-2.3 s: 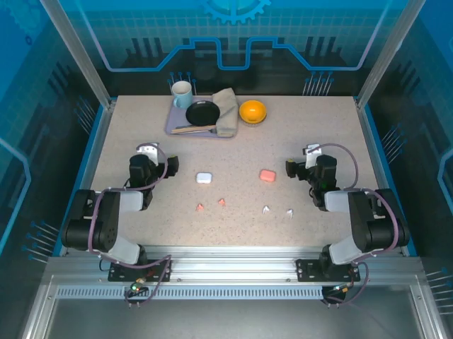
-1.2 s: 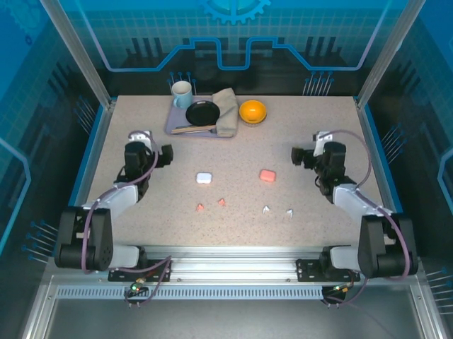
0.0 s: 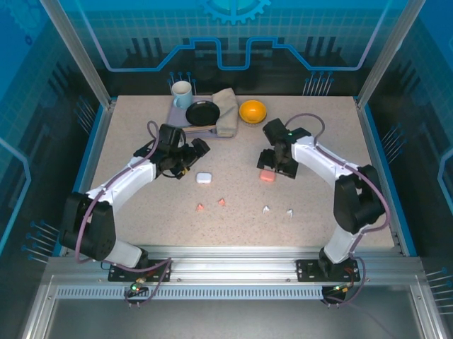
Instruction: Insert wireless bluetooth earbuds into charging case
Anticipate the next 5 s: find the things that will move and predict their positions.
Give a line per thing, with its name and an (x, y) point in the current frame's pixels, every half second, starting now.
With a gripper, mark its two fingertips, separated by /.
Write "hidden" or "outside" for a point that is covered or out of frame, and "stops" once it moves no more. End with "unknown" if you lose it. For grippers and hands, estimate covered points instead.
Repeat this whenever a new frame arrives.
pink earbud charging case: (268, 175) (268, 175) (268, 175) (268, 175) (268, 176) (264, 174) (257, 167) (250, 158) (247, 154) stops
robot's left gripper: (188, 164)/(206, 150) (194, 165)/(211, 150) (196, 162)/(213, 148) (202, 163)/(219, 150) (209, 160)/(226, 147) (212, 160)/(229, 148) (228, 170)/(243, 162) (238, 162)/(246, 158) (243, 155)/(248, 152) stops
robot's right gripper: (266, 165)/(286, 172) (263, 166)/(283, 173) (259, 170)/(279, 176) (261, 173)/(277, 177) (262, 172)/(277, 177) (260, 172)/(273, 177) (248, 152)/(257, 162) (244, 147)/(251, 158) stops

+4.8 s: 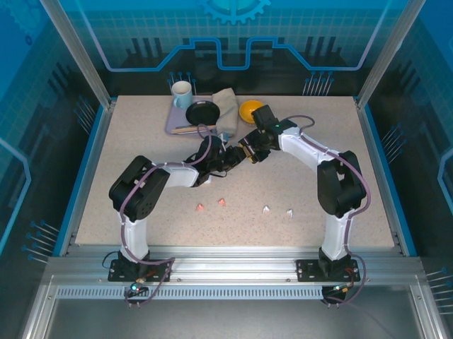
pink earbud charging case: (247, 152) (245, 150) (248, 148) (257, 157) (261, 164) (261, 166) (260, 166) (262, 167) (266, 167) (267, 167) hidden
robot's left gripper: (243, 153)/(246, 151) (244, 153)/(246, 151) (246, 154)/(248, 154) (247, 152)/(249, 152) (247, 151)/(249, 151) (219, 144)/(235, 138) (203, 142)/(220, 133) (204, 143)/(220, 134) (203, 145)/(220, 135) (206, 152)/(222, 141) (219, 155)/(231, 137)
robot's right gripper: (244, 145)/(249, 155) (246, 144)/(254, 158) (268, 140)/(280, 151) (256, 141)/(266, 147) (258, 154)/(268, 159) (264, 153)/(279, 163) (251, 159)/(266, 168) (258, 165)/(272, 173) (263, 162)/(276, 169) (265, 163)/(273, 168) (249, 153)/(257, 155)

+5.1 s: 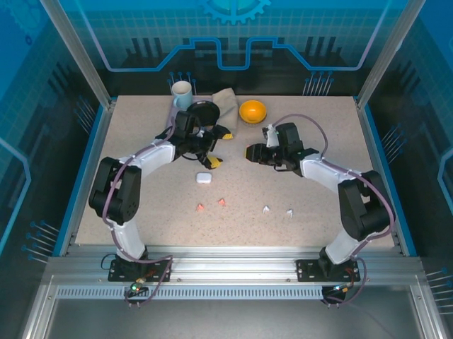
pink earbud charging case: hidden (239, 157) (238, 154) (236, 157) (233, 163) (228, 167) (228, 168) (228, 168) (229, 168) (239, 167) (241, 160)
robot's left gripper: (222, 157)/(232, 137) (233, 162)/(240, 138) (242, 160)/(247, 137) (242, 160)/(247, 140) (240, 170)/(245, 150) (230, 164)/(243, 147) (204, 140)/(220, 122) (184, 140)/(197, 121) (184, 144)/(198, 125) (188, 149)/(200, 129) (220, 153)/(228, 131)
robot's right gripper: (247, 151)/(255, 153) (237, 156)/(243, 156) (239, 153)/(245, 153) (240, 151)/(245, 151) (244, 162)/(247, 163) (249, 169)/(255, 170) (229, 160)/(246, 158) (224, 169)/(239, 165) (225, 168)/(235, 165) (236, 170)/(244, 169) (236, 150)/(244, 150)

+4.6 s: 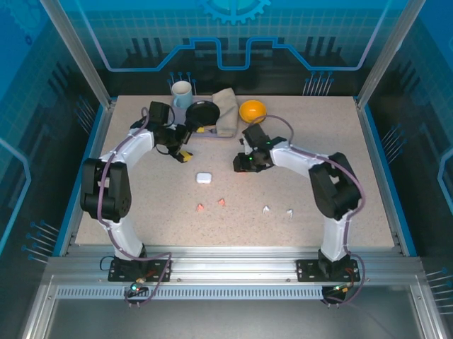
pink earbud charging case: (241, 167) (241, 159) (241, 151) (241, 145) (241, 145) (241, 145) (241, 145) (241, 145) (247, 158) hidden (254, 153)
robot's left gripper: (191, 151)/(203, 131) (226, 152)/(233, 130) (241, 151)/(246, 128) (219, 151)/(228, 129) (193, 143)/(205, 123) (191, 143)/(202, 123) (191, 145)/(202, 125) stops
robot's right gripper: (238, 165)/(246, 165) (237, 147)/(244, 148) (240, 146)/(244, 147) (247, 145)/(262, 149) (235, 137)/(253, 141) (235, 148)/(253, 151) (234, 144)/(250, 147) (236, 143)/(249, 146) (246, 155)/(256, 156) (244, 172)/(259, 174) (253, 147)/(271, 152)

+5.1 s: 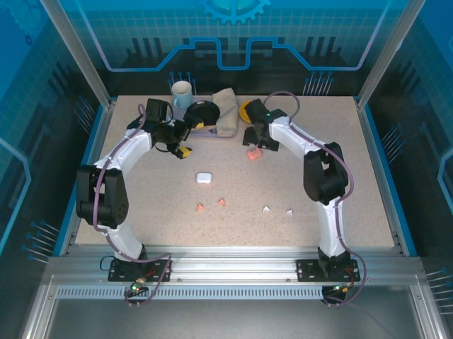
robot's left gripper: (190, 146)/(202, 126) (190, 146)/(202, 126) (190, 146)/(202, 126) (191, 147)/(203, 127) (191, 146)/(203, 126) (196, 149)/(209, 130) (217, 159)/(229, 139) (236, 154)/(242, 130) (243, 151)/(248, 131) (244, 150)/(247, 137) (245, 149)/(247, 139)
robot's right gripper: (252, 140)/(270, 144) (247, 144)/(265, 147) (242, 151)/(260, 152) (243, 154)/(260, 153) (245, 154)/(257, 153) (250, 160)/(263, 161) (245, 148)/(256, 150) (236, 147)/(247, 147) (236, 145)/(247, 146) stops

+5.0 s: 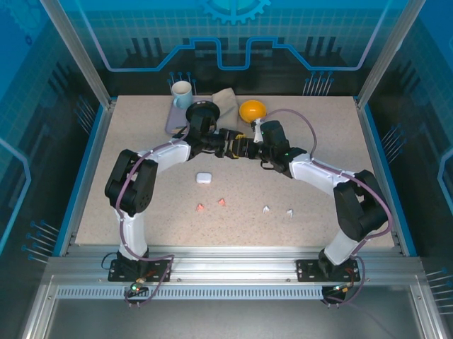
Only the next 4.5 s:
robot's left gripper: (245, 149)/(247, 139) (236, 147)/(241, 139) (228, 154)/(238, 153) (228, 170)/(237, 171) (230, 174)/(248, 177) (222, 155)/(247, 152) (188, 146)/(211, 134) (181, 146)/(202, 132) stops
robot's right gripper: (235, 142)/(248, 144) (266, 146)/(284, 150) (291, 168)/(309, 179) (299, 167)/(315, 180) (300, 163)/(317, 176) (289, 167)/(306, 179) (234, 168)/(251, 178) (219, 180)/(236, 188) (230, 178)/(248, 186) (231, 159)/(253, 161)

